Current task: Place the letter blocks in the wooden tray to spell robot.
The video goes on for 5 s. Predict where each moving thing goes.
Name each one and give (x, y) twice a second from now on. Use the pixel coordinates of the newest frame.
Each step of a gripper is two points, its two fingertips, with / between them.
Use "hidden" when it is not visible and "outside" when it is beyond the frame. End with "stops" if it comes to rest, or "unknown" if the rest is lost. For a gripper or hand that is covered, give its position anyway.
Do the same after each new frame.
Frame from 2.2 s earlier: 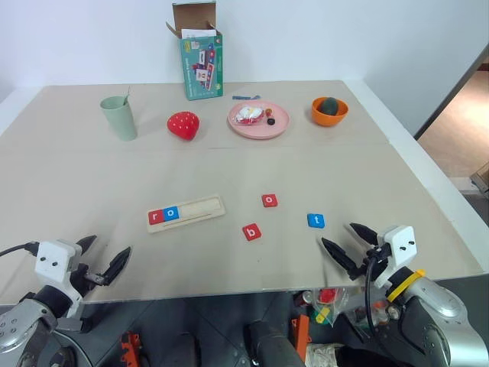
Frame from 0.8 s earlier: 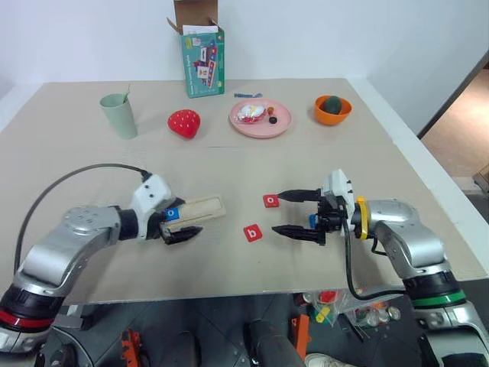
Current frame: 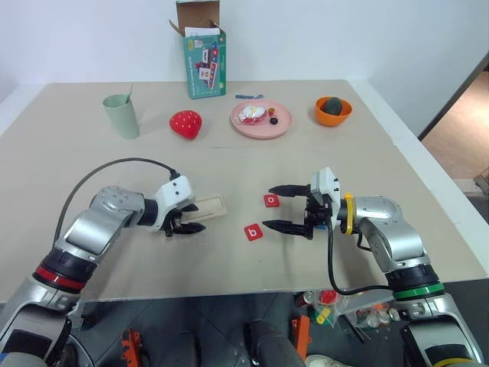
wooden tray: (186, 213) (195, 225) (200, 234) stops
red letter b block: (252, 232) (252, 232) (252, 232) (252, 232) (252, 231) (250, 231) (250, 230) (230, 229) (208, 228) (204, 230) (200, 231)
left gripper: (199, 209)/(206, 227) (207, 224)/(210, 235) (213, 236)/(214, 247) (211, 231)/(214, 251) (207, 211)/(216, 244) (201, 220)/(216, 254) (194, 226)/(214, 259) (172, 224)/(197, 249) (158, 228)/(185, 248) (162, 227)/(189, 248) (165, 227)/(192, 249)
right gripper: (268, 190)/(262, 222) (268, 191)/(263, 223) (268, 191)/(263, 224) (268, 195)/(263, 229) (261, 205)/(261, 238) (253, 214)/(254, 237) (247, 221)/(250, 236) (227, 221)/(229, 236) (206, 219)/(207, 234) (202, 221)/(202, 236) (198, 222)/(198, 237)

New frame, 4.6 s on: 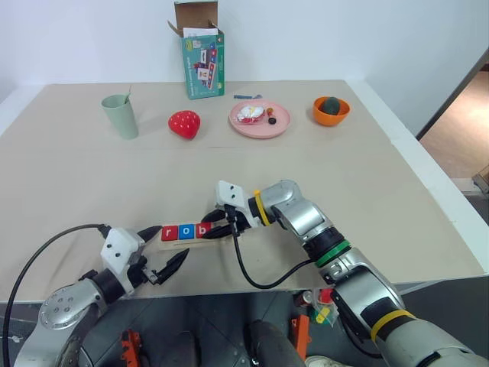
red letter o block: hidden hidden hidden (268, 200) (268, 200) (267, 204) (261, 215) (254, 219) (225, 230) (217, 231) (214, 231)
left gripper: (163, 226)/(189, 248) (166, 227)/(193, 249) (184, 230)/(205, 259) (199, 232)/(215, 268) (200, 237)/(216, 273) (200, 239)/(216, 275) (201, 239)/(216, 275) (202, 239)/(218, 274) (186, 230)/(208, 256) (179, 237)/(202, 263) (179, 236)/(202, 264)
right gripper: (201, 222)/(202, 237) (197, 222)/(197, 237) (234, 200)/(232, 222) (265, 187)/(264, 215) (263, 190)/(262, 218) (261, 196)/(260, 225) (255, 207)/(254, 230) (249, 211)/(246, 226) (218, 222)/(217, 239) (210, 222)/(209, 239) (207, 222)/(205, 240)

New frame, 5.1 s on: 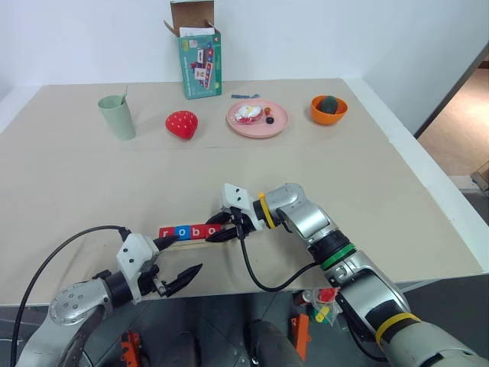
left gripper: (180, 236)/(202, 264) (180, 234)/(203, 262) (181, 234)/(203, 262) (181, 235)/(204, 263) (183, 235)/(205, 264) (184, 235)/(206, 265) (186, 230)/(208, 261) (186, 231)/(207, 261) (186, 231)/(207, 262) (192, 233)/(211, 266) (207, 239)/(221, 277)
right gripper: (206, 222)/(205, 240) (206, 221)/(205, 238) (206, 220)/(205, 236) (205, 220)/(205, 236) (204, 212)/(203, 236) (206, 199)/(203, 229) (216, 204)/(216, 206) (214, 217)/(214, 219) (213, 221)/(213, 223) (230, 218)/(229, 224) (274, 210)/(270, 225)

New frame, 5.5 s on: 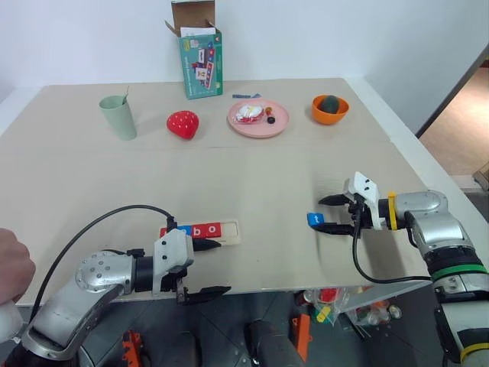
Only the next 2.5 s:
blue letter t block: (316, 219) (288, 218) (249, 222) (233, 227) (231, 229) (229, 228)
left gripper: (222, 245)/(231, 287) (216, 238)/(230, 276) (200, 231)/(219, 263) (190, 231)/(212, 259) stops
right gripper: (318, 202)/(311, 226) (285, 209)/(282, 226) (244, 214)/(243, 230) (229, 218)/(227, 235) (226, 221)/(225, 237) (224, 220)/(222, 236)

